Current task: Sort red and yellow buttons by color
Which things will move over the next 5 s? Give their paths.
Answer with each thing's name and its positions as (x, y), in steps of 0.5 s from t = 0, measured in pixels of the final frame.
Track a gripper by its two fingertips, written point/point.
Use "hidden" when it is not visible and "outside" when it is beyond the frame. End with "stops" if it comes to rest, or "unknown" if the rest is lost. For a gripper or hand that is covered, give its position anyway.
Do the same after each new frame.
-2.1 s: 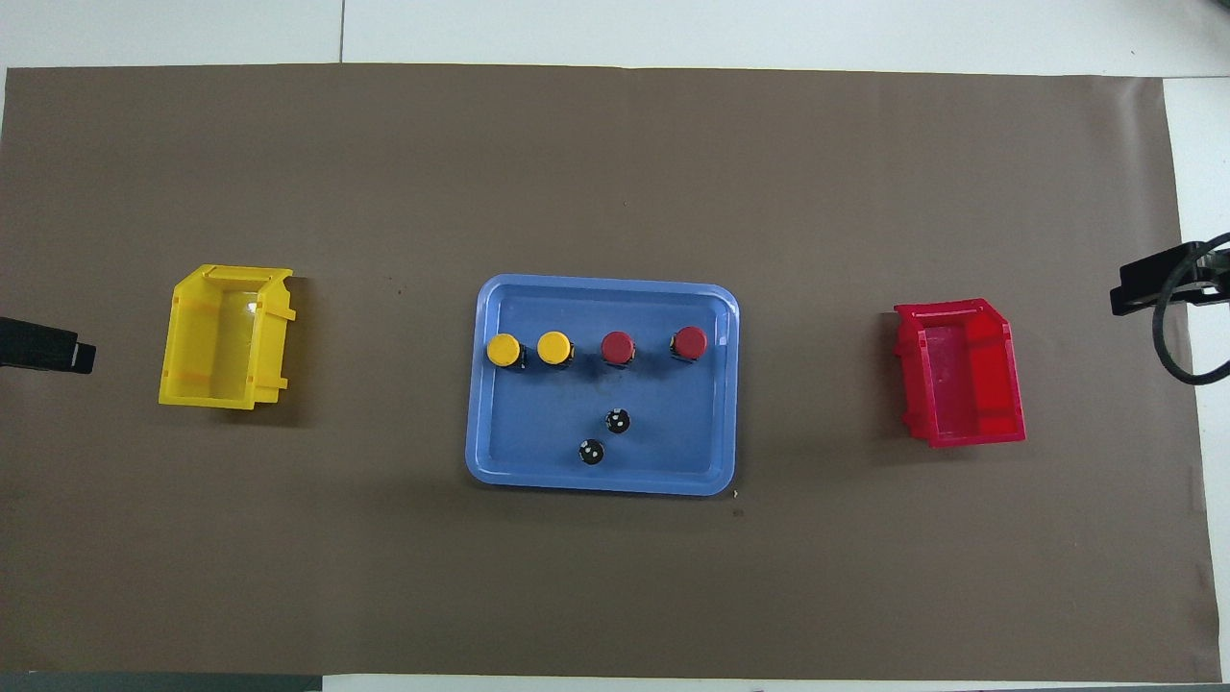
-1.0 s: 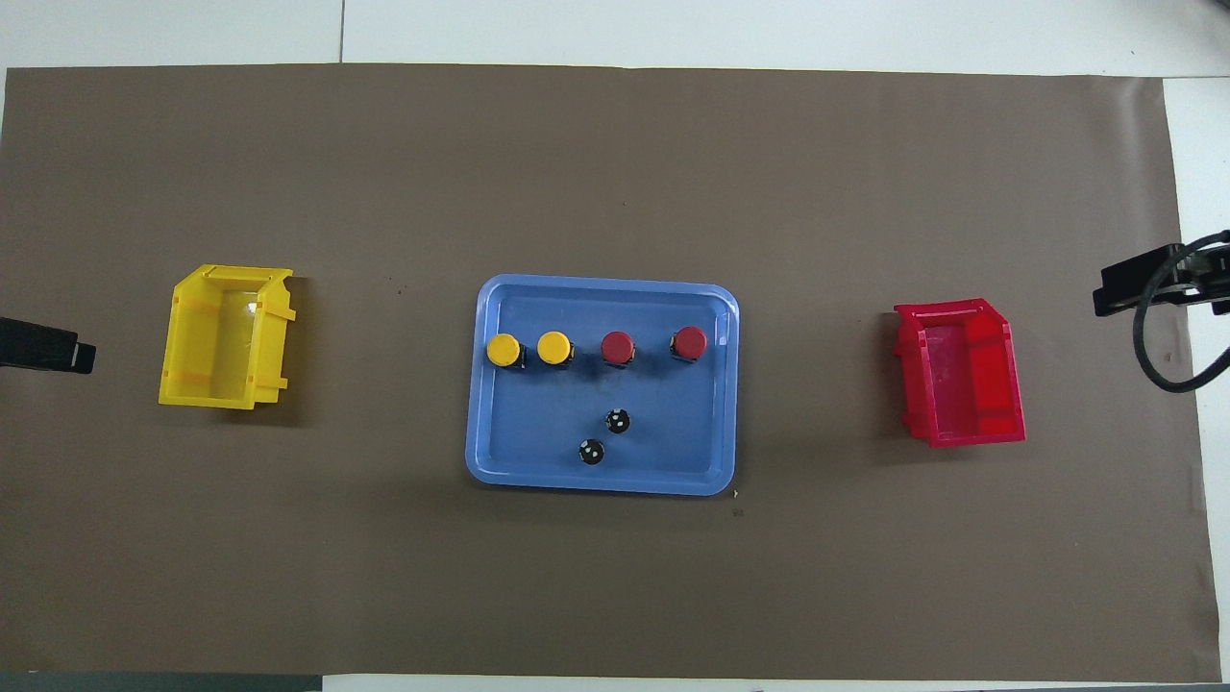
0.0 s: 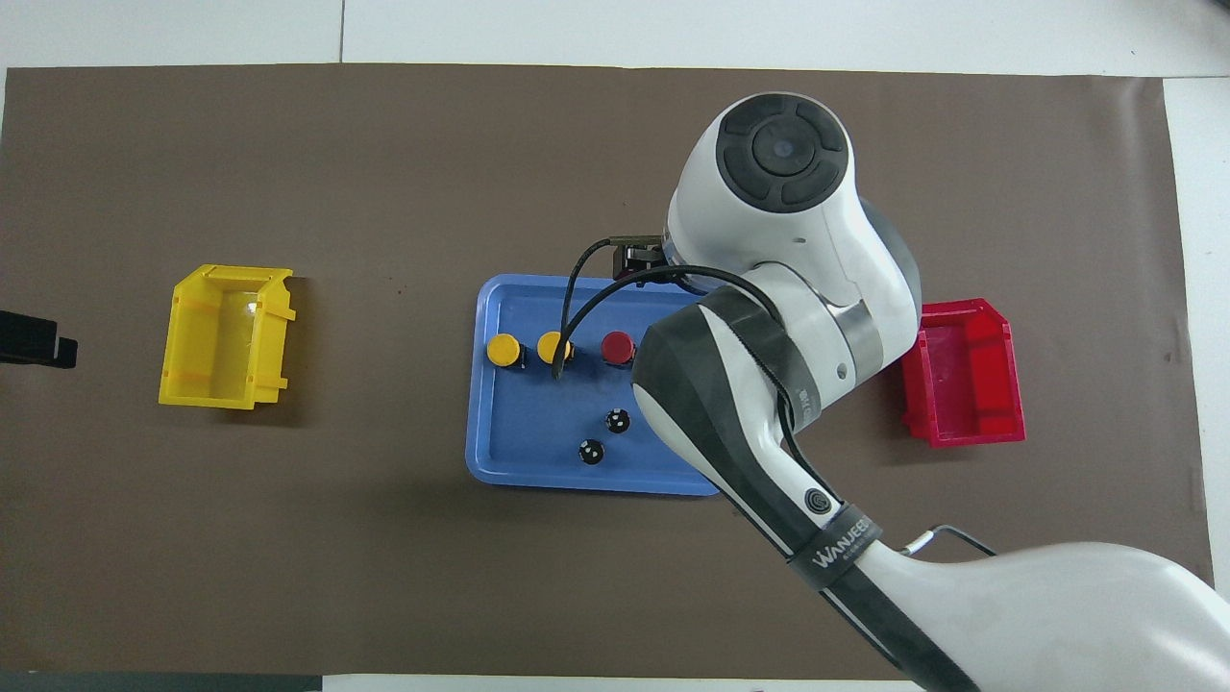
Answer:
red button: hidden (688, 344) (688, 344) hidden hidden (859, 326) (965, 355) (974, 379) hidden hidden (963, 406)
yellow button: (504, 350) (504, 350) (504, 350) (504, 350) (504, 350) (504, 350) (504, 350) (504, 350) (504, 350) (500, 349) (456, 341)
robot's left gripper: (54, 352)/outside (56, 356)/outside (56, 356)/outside (67, 355)/outside (228, 319)/(130, 332) (468, 326)/(391, 343) (499, 321)/(444, 337) (511, 327)/(457, 343) (518, 337)/(470, 351) (512, 341)/(482, 350) (482, 334)/(449, 345)
robot's right gripper: (727, 278)/(645, 274) (726, 311)/(653, 308) (719, 331)/(660, 330) (712, 337)/(669, 336) (712, 327)/(681, 326) (881, 314)/(843, 315) (1008, 361)/(974, 365) (1004, 373)/(972, 377) (984, 396)/(953, 399) (982, 396)/(949, 400) (1000, 375)/(961, 381)

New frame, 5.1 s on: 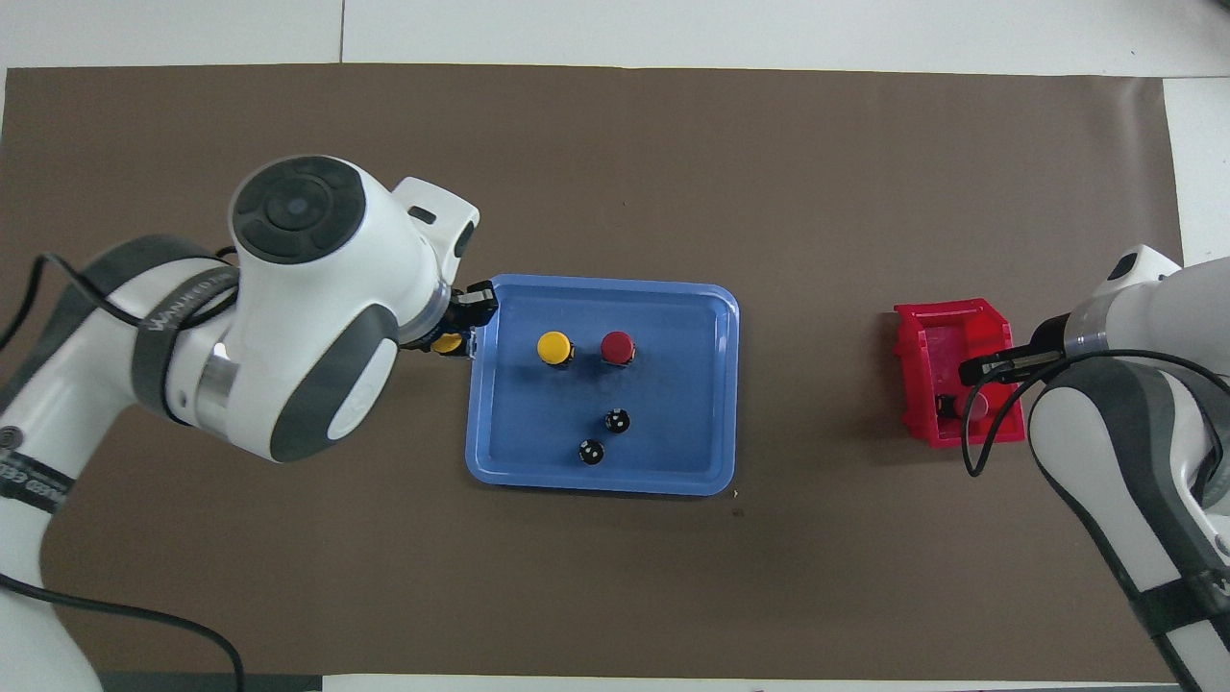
red button: (617, 348) (617, 348) hidden hidden hidden hidden hidden (954, 329) (962, 346) (955, 352) (953, 350)
yellow button: (450, 340) (235, 308) (212, 334) (205, 346) (215, 360) (217, 365) (217, 365) (217, 365) (217, 365) hidden (217, 365)
robot's left gripper: (460, 326)/(426, 337) (227, 294)/(188, 302) (177, 317)/(140, 322) (195, 333)/(161, 337) (215, 350)/(183, 353) (217, 355)/(184, 359) (178, 336)/(112, 343) (71, 350)/outside (263, 307)/(168, 318) (509, 311)/(429, 328) (577, 329)/(504, 342)
robot's right gripper: (1006, 366)/(965, 373) (913, 296)/(854, 301) (670, 321)/(612, 317) (646, 335)/(595, 333) (645, 349)/(599, 349) (637, 340)/(605, 339) (846, 295)/(809, 298) (1000, 321)/(965, 327) (997, 340)/(964, 347) (976, 343)/(945, 349) (973, 347)/(939, 354)

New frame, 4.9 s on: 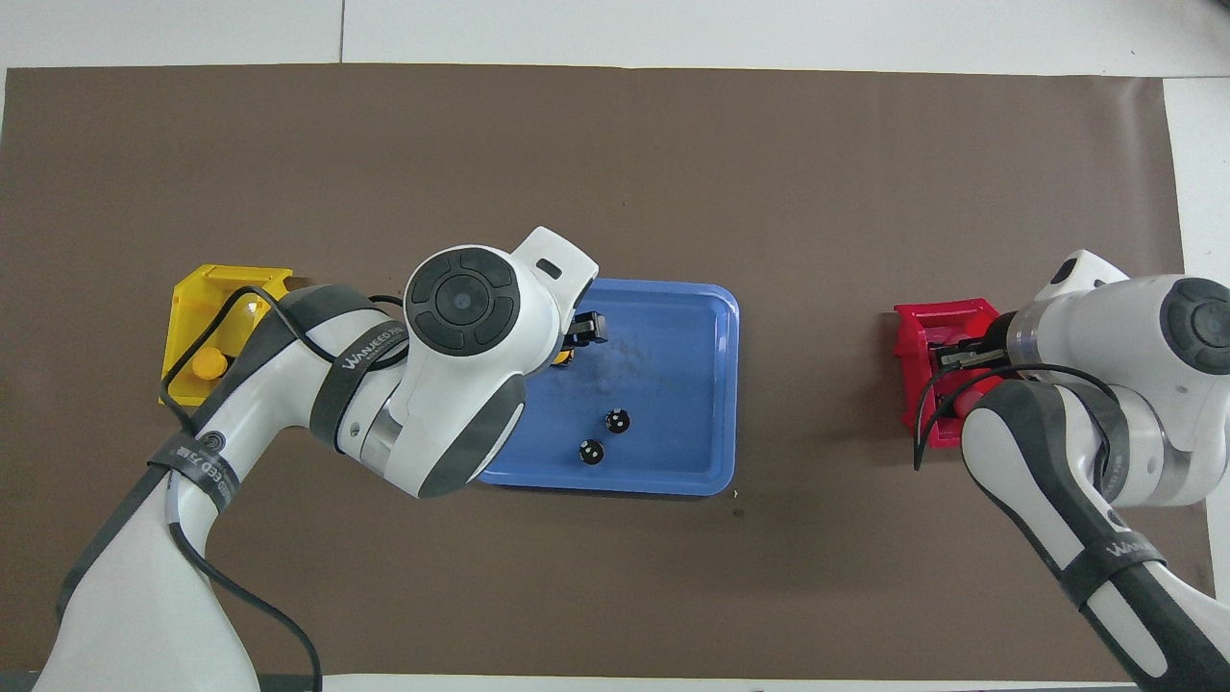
yellow button: (553, 348) hidden (553, 348) (504, 335) (311, 287) (201, 266) (209, 287) (223, 307) (228, 316) stops
robot's left gripper: (574, 330)/(500, 343) (582, 327)/(515, 339) (565, 330)/(535, 337) (531, 318)/(498, 327) (301, 263)/(264, 270) (201, 240)/(166, 244) (210, 266)/(177, 270) (230, 290)/(198, 294) (234, 298)/(203, 302) (239, 299)/(197, 303) (198, 280)/(136, 285)
robot's right gripper: (972, 347)/(940, 353) (993, 337)/(942, 348) (1085, 299)/(1001, 315) (1212, 291)/(1104, 303) outside/(1149, 302) outside/(1128, 303) outside/(1132, 308) outside/(1124, 311) (1223, 303)/(1114, 312) stops

